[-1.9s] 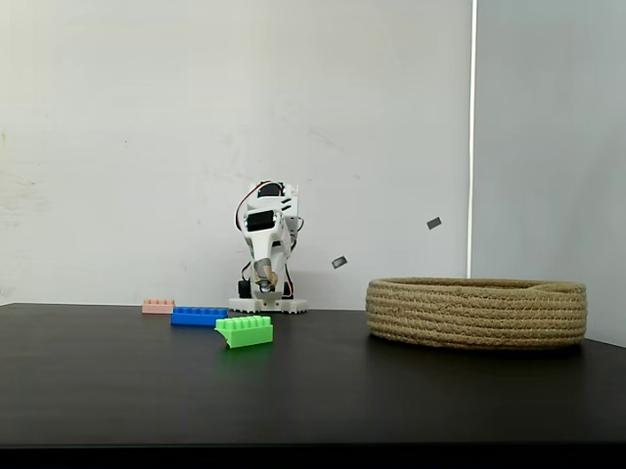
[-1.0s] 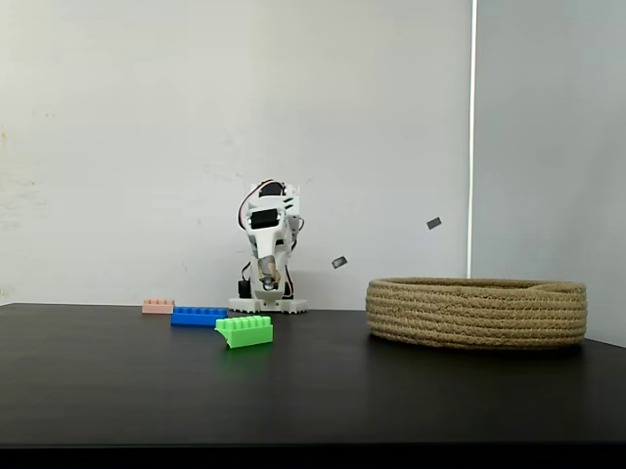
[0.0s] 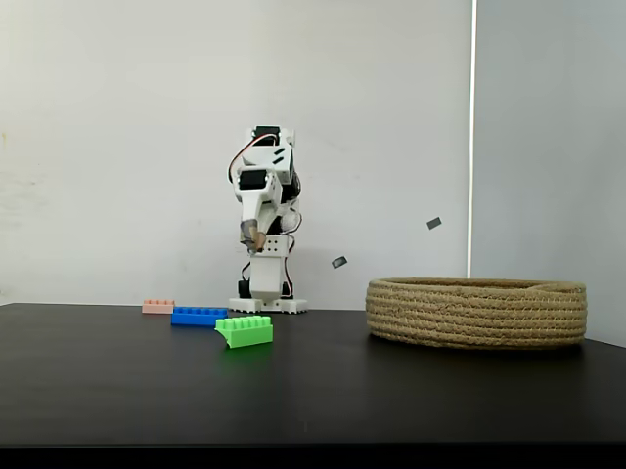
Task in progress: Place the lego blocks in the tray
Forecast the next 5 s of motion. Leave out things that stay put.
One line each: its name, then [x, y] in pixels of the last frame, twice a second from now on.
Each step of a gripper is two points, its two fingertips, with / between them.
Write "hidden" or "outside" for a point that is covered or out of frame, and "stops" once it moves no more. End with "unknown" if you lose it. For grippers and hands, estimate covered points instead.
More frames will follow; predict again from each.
pink lego block: [158, 306] [158, 306] [158, 306] [158, 306] [158, 306] [158, 306] [154, 299] [120, 238] [275, 212] [385, 215] hidden
gripper: [264, 262]/[251, 263] [166, 286]/[129, 282] [177, 285]/[133, 284] [182, 292]/[134, 295] [151, 319]/[103, 319] [152, 334]/[107, 333] [160, 333]/[147, 332] [127, 257]/[112, 253] [288, 210]/[272, 208] [415, 224]/[397, 226] [445, 236]/[416, 244]

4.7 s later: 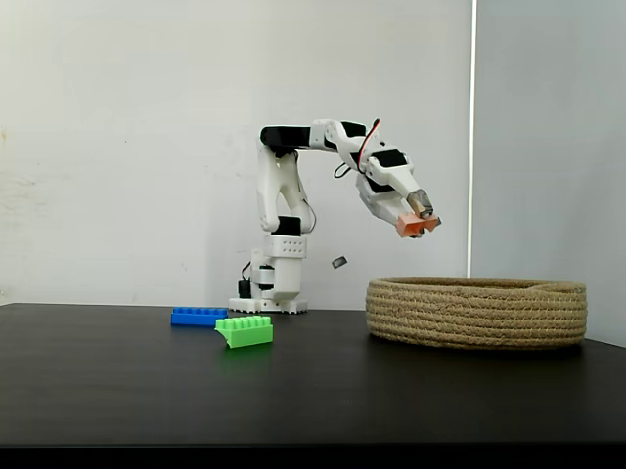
blue lego block: [200, 317] [200, 317] [200, 317] [200, 317] [200, 317] [200, 317] [202, 317] [203, 317] [204, 317] [242, 294] [341, 242]
gripper: [433, 228]/[413, 231] [446, 235]/[414, 248] [348, 256]/[301, 266] [235, 259]/[185, 259] [198, 298]/[150, 296] [195, 325]/[145, 322] [196, 330]/[175, 329] [194, 330]/[162, 328] [194, 339]/[156, 336] [206, 333]/[189, 331] [341, 251]/[324, 251]

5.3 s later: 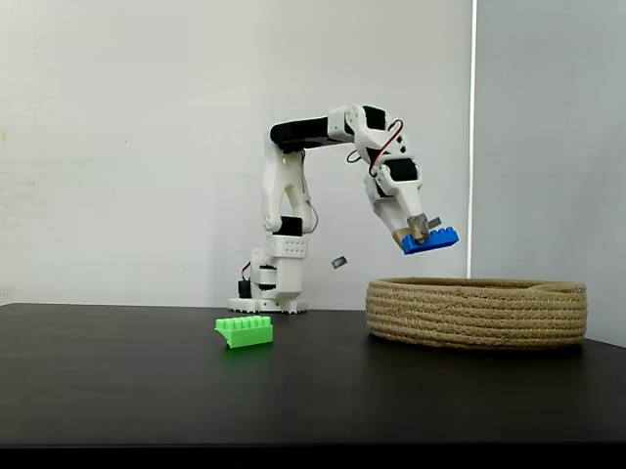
gripper: [424, 254]/[409, 255] [435, 269]/[387, 274] [308, 263]/[237, 258] [259, 293]/[190, 282] [236, 312]/[148, 298] [240, 354]/[158, 348] [248, 368]/[200, 366] [248, 369]/[207, 367] [251, 357]/[162, 355] [223, 341]/[120, 337] [216, 328]/[140, 327]

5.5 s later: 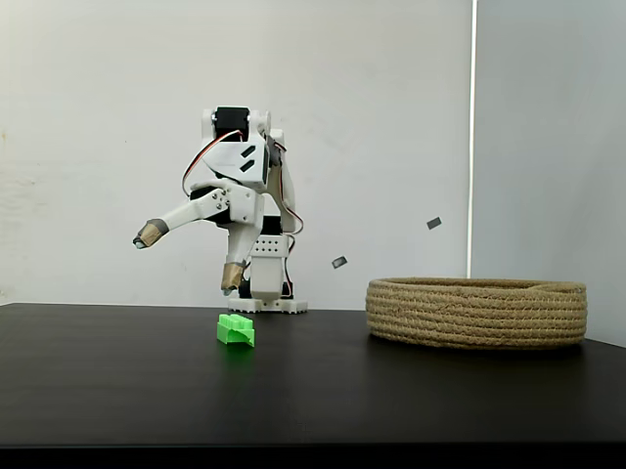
green lego block: [236, 329] [236, 329] [236, 329] [234, 329] [233, 329] [241, 329] [272, 222] [385, 216] hidden hidden hidden
gripper: [229, 300]/[169, 308] [257, 301]/[198, 316] [253, 321]/[196, 333] [238, 345]/[185, 350] [236, 363]/[183, 363] [235, 367]/[221, 367] [268, 247]/[253, 250] [400, 221]/[385, 221] [408, 250]/[337, 250] [343, 218]/[331, 218] [290, 267]/[290, 267]

